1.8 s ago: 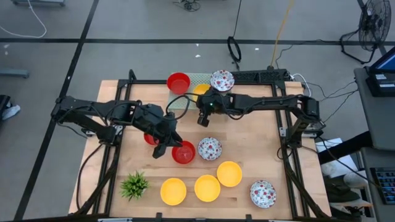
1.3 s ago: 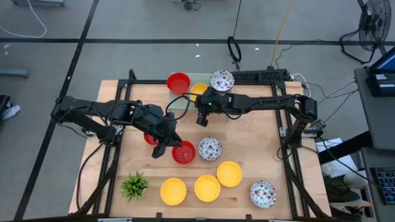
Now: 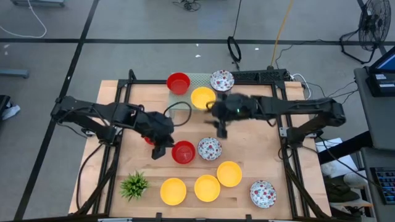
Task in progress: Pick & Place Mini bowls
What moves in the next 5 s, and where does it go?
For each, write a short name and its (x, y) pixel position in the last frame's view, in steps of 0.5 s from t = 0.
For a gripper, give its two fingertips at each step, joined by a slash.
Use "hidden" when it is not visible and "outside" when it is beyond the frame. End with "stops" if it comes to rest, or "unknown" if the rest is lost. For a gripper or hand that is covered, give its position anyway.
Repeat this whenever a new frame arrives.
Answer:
red mini bowl: (155, 134) hidden (155, 134) (155, 134) (155, 134) (155, 134) (156, 133) (157, 132) (158, 131) (161, 126) (166, 99)
robot's left gripper: (174, 143)/(174, 146) (163, 146)/(164, 149) (161, 136)/(162, 139) (163, 136)/(164, 139) (163, 133)/(165, 136) (165, 136)/(166, 139) (164, 136)/(166, 139) (163, 137)/(164, 140) (163, 141)/(163, 141) (167, 141)/(167, 141) (170, 103)/(170, 103)
robot's right gripper: (204, 122)/(204, 114) (212, 156)/(210, 147) (216, 164)/(214, 156) (215, 165)/(214, 157) (210, 163)/(209, 156) (208, 159)/(208, 151) (209, 160)/(208, 152) (209, 160)/(208, 152) (209, 159)/(208, 152) (209, 159)/(208, 152) (213, 156)/(212, 148)

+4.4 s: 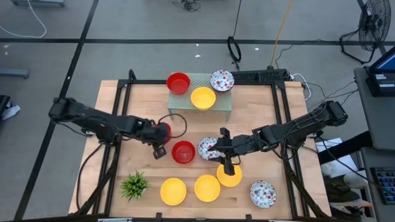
red mini bowl: (160, 133) (164, 101) (172, 88) (177, 80) (177, 81) (178, 83) stops
robot's left gripper: (165, 142)/(165, 142) (169, 110)/(169, 110) (179, 88)/(179, 88) (181, 89)/(181, 89) (182, 88)/(183, 89) (184, 81)/(187, 87) (191, 111)/(191, 117) (189, 133)/(188, 139) (189, 137)/(188, 143) stops
robot's right gripper: (209, 159)/(208, 152) (211, 158)/(210, 150) (215, 149)/(214, 141) (216, 145)/(216, 137) (216, 145)/(216, 137) (216, 145)/(216, 137) (219, 157)/(218, 149) (216, 167)/(215, 160) (214, 163)/(213, 156) (213, 159)/(212, 154) (213, 156)/(213, 156)

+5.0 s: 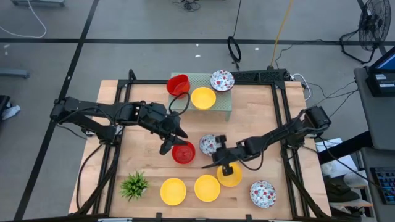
floral patterned mini bowl: (210, 146) (212, 137) (220, 109) (224, 89) (224, 83) (224, 77) (223, 76) (223, 77) (222, 78) stops
robot's left gripper: (188, 137)/(187, 143) (189, 137)/(187, 143) (189, 137)/(188, 143) (189, 137)/(188, 143) (189, 137)/(187, 143) (189, 137)/(187, 143) (188, 137)/(187, 143) (188, 137)/(187, 144) (188, 137)/(187, 144) (188, 137)/(187, 144) (182, 142)/(181, 148)
robot's right gripper: (213, 156)/(213, 156) (211, 154)/(211, 154) (219, 123)/(219, 123) (223, 90)/(223, 90) (221, 83)/(221, 83) (219, 86)/(219, 86) (217, 87)/(217, 87) (218, 88)/(218, 88) (218, 88)/(218, 87) (216, 87)/(218, 85) (213, 103)/(215, 97)

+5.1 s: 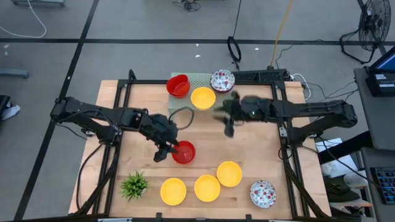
red mini bowl: (183, 152) (183, 152) (183, 152) (183, 152) (186, 150) (181, 122) (169, 83) (175, 79) (177, 83) stops
robot's left gripper: (180, 146)/(179, 153) (176, 160)/(174, 167) (179, 163)/(177, 170) (181, 160)/(179, 166) (182, 161)/(182, 161) (186, 143)/(186, 143) (175, 91)/(175, 92) (181, 89)/(181, 89) (180, 90)/(181, 92) (181, 89)/(182, 91) (178, 82)/(182, 89)
robot's right gripper: (212, 116)/(213, 110) (218, 157)/(217, 150) stops

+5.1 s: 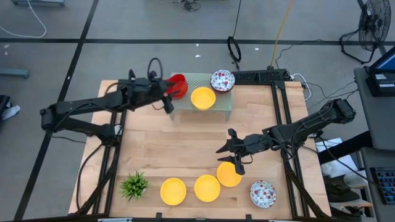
yellow mini bowl: (230, 174) (230, 174) (230, 174) (229, 174) (226, 165) (220, 137) (213, 105) (210, 96) (209, 95) stops
robot's left gripper: (177, 83)/(180, 90) (180, 123)/(180, 130) (180, 137)/(178, 145) (179, 140)/(177, 147) (179, 140)/(177, 147) (180, 135)/(179, 142) stops
robot's right gripper: (218, 160)/(217, 153) (224, 177)/(223, 171) (228, 187)/(227, 181) (231, 189)/(230, 183) (232, 186)/(231, 184) (218, 146)/(218, 146) (208, 115)/(208, 115) (202, 107)/(202, 107) (201, 103)/(201, 103) stops

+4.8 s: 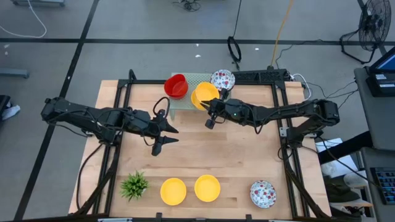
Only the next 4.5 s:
yellow mini bowl: (173, 191) (173, 191) (173, 191) (173, 191) (173, 191) (174, 191) (177, 188) (184, 172) (191, 127) (196, 97)
robot's left gripper: (179, 132)/(179, 140) (179, 132)/(179, 139) (178, 138)/(176, 145) (177, 172)/(173, 179) (169, 198)/(164, 205) (170, 199)/(165, 206) (170, 199)/(169, 201) (180, 185)/(180, 185) (190, 138)/(190, 138) (198, 108)/(198, 108)
robot's right gripper: (201, 103)/(202, 102) (201, 104)/(202, 101) (201, 104)/(203, 99) (206, 128)/(207, 120) (208, 144)/(209, 136) (210, 151)/(210, 143) (210, 150)/(210, 143) (210, 151)/(210, 143) (215, 150)/(215, 142) (224, 149)/(224, 142)

